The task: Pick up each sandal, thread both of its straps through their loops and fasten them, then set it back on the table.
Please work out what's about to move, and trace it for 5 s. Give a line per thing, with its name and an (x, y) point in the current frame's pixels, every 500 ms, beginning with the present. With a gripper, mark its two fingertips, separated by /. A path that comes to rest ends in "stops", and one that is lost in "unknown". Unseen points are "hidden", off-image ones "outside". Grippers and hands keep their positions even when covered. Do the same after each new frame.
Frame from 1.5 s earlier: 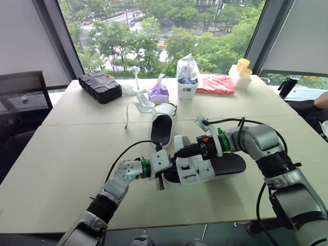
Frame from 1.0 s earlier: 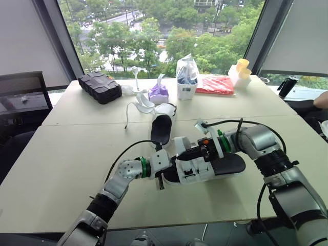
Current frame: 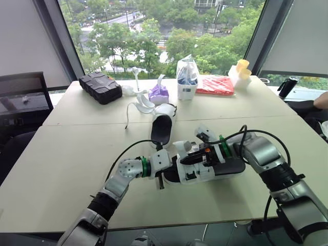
right gripper: (180, 161)/(181, 163) (180, 161)/(181, 162) (179, 160)/(180, 162) (179, 161)/(180, 162) (182, 165)/(183, 166) (182, 164)/(183, 166) (182, 166)/(183, 168) (182, 168)/(183, 170) (183, 177)/(184, 179) (189, 165)/(196, 185) (198, 174)/(202, 197)

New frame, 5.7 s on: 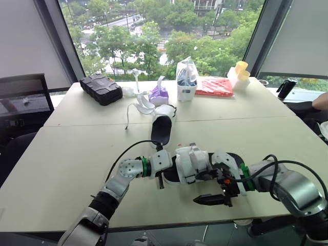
right gripper: (195, 177)/(193, 200) (189, 181)/(187, 203) (190, 194)/(192, 199) (197, 207)/(199, 211) (197, 195)/(199, 199) (187, 162)/(188, 167) (187, 139)/(186, 155) (183, 145)/(183, 155) (181, 146)/(181, 152) (179, 145)/(179, 148) (176, 141)/(175, 144)

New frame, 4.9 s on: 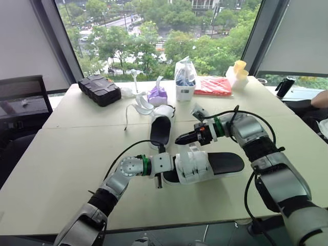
white and black strapped sandal: (201, 167) (200, 167) (199, 168) (196, 167) (194, 165) (194, 165) (218, 133) (228, 129) (225, 129) (227, 131) (233, 132)
white and black strapped sandal: (160, 125) (159, 126) (159, 126) (155, 125) (152, 124) (152, 123) (151, 122) (150, 122) (147, 122) (150, 122) (155, 121)
left gripper: (187, 163)/(187, 166) (186, 164)/(186, 167) (186, 164)/(186, 167) (180, 164)/(180, 167) (167, 171)/(167, 174) (154, 161)/(154, 163) (153, 156)/(153, 157) (153, 150)/(153, 152) (150, 145)/(150, 147) (146, 132)/(149, 135) (148, 113)/(154, 125)
right gripper: (175, 141)/(175, 143) (179, 145)/(178, 151) (192, 131)/(188, 146) (206, 129)/(205, 150) (194, 139)/(197, 153) (178, 158)/(182, 162) (199, 120)/(201, 125) (218, 108)/(216, 114) (224, 101)/(214, 112) (228, 120)/(220, 141) (223, 132)/(212, 153)

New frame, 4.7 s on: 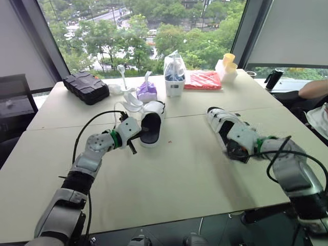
white and black strapped sandal: (228, 131) (235, 133) stops
white and black strapped sandal: (151, 122) (157, 121) (156, 121) (156, 121) (156, 122) (155, 131) (150, 145) (148, 146) (149, 146) (151, 145) (153, 144)
left gripper: (145, 128)/(149, 130) (150, 105)/(157, 122) (155, 102)/(161, 116) (155, 106)/(161, 115) (156, 112)/(158, 115) (153, 120)/(154, 123) (143, 133)/(145, 139) (137, 122)/(139, 143) (138, 132)/(140, 153) (151, 129)/(152, 145) (164, 125)/(163, 137)
right gripper: (229, 128)/(223, 152) (220, 135)/(207, 154) (219, 132)/(204, 149) (204, 127)/(189, 143) (207, 125)/(191, 141) (204, 128)/(189, 144) (201, 129)/(187, 146) stops

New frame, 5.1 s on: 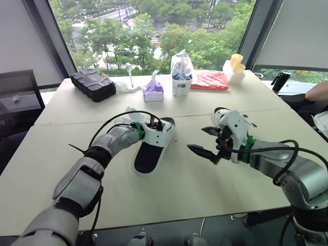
white and black strapped sandal: (153, 143) (161, 143) (157, 159) (154, 164) stops
left gripper: (166, 124)/(165, 135) (181, 129)/(176, 135) (179, 159)/(175, 161) (172, 170)/(169, 169) (170, 153)/(160, 163) (153, 141)/(144, 157) (141, 126)/(129, 139) (134, 110)/(116, 113) (132, 99)/(110, 100) (127, 101)/(105, 102) (124, 103)/(101, 104)
right gripper: (201, 129)/(187, 146) (207, 128)/(192, 143) (214, 125)/(199, 140) (214, 125)/(199, 140) (210, 128)/(195, 144) (206, 130)/(193, 147) (206, 132)/(193, 149) (207, 134)/(195, 152) (201, 143)/(193, 156) (195, 155)/(190, 164) (187, 160)/(184, 167)

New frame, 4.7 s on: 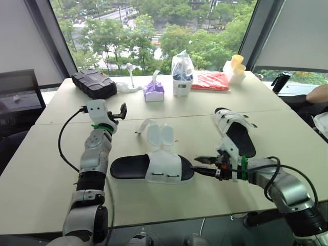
white and black strapped sandal: (235, 133) (234, 133) (232, 133) (229, 132) (227, 131) stops
white and black strapped sandal: (154, 164) (153, 164) (152, 164) (149, 164) (146, 165) (145, 165) (145, 166) (142, 169) (142, 171) stops
left gripper: (125, 103)/(102, 105) (124, 102)/(101, 104) (124, 105)/(101, 106) (131, 120)/(112, 117) (138, 136)/(122, 127) (141, 150)/(128, 137) (142, 160)/(133, 145) (145, 163)/(138, 150) (147, 165)/(140, 151) (144, 164)/(137, 150) (146, 152)/(141, 141)
right gripper: (194, 159)/(190, 168) (182, 161)/(180, 166) (172, 163)/(171, 165) (167, 164)/(166, 166) (161, 165)/(161, 167) (159, 165)/(159, 167) (158, 165)/(158, 167) (154, 166)/(154, 168) (154, 166)/(154, 169) stops

